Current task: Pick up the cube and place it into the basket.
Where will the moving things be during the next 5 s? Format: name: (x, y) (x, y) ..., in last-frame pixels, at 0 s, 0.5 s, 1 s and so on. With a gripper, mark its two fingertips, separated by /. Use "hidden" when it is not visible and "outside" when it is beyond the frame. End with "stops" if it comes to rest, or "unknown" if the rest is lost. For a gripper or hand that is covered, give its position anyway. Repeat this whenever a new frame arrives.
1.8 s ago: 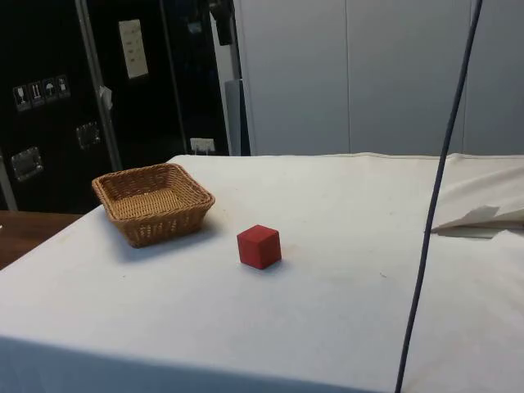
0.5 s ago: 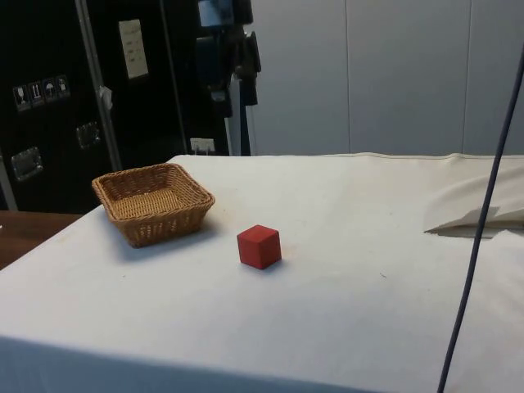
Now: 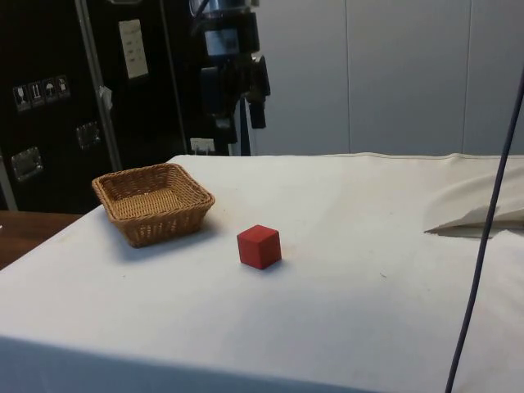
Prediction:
red cube: (259, 246) (259, 246) (259, 246) (259, 246) (259, 246) (259, 246) (259, 246) (258, 247) (254, 242) (241, 209) (228, 177)
black robot gripper: (228, 141)/(259, 126) (232, 166)/(265, 149) (234, 191)/(270, 171) (232, 216)/(273, 195) (231, 234)/(273, 213) (230, 252)/(274, 231) (235, 255)/(274, 234) (240, 258)/(273, 236) (240, 252)/(267, 232) (227, 218)/(254, 199) (213, 185)/(242, 169)

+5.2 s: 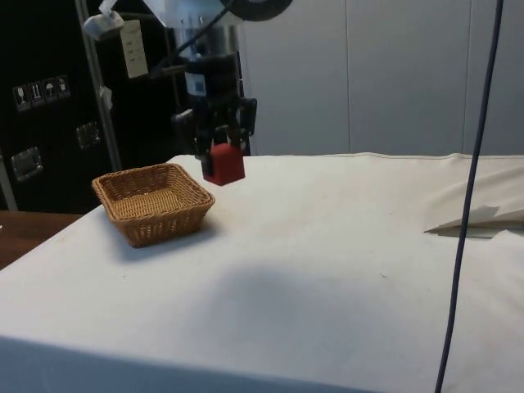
red cube: (223, 165) (193, 133) (165, 120) (146, 122) (137, 131) (141, 147) (147, 163) (152, 179) (153, 188) (152, 196) (152, 197)
black robot gripper: (208, 173)/(237, 157) (178, 141)/(207, 127) (149, 126)/(179, 115) (130, 128)/(160, 117) (123, 137)/(152, 126) (128, 154)/(155, 142) (133, 170)/(160, 158) (138, 187)/(165, 174) (136, 192)/(169, 180) (131, 195)/(172, 184) (128, 190)/(172, 177)

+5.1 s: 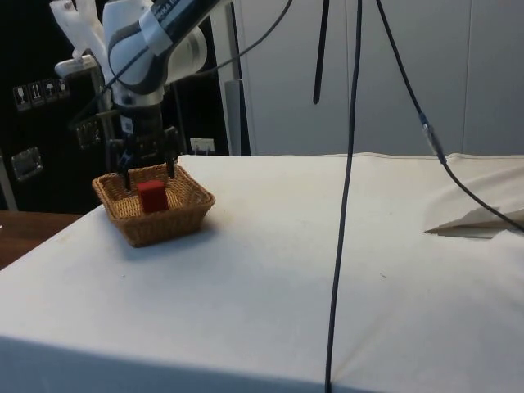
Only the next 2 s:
black robot gripper: (128, 188)/(172, 175) (131, 164)/(177, 151) (138, 146)/(183, 135) (145, 136)/(191, 127) (152, 126)/(199, 120)

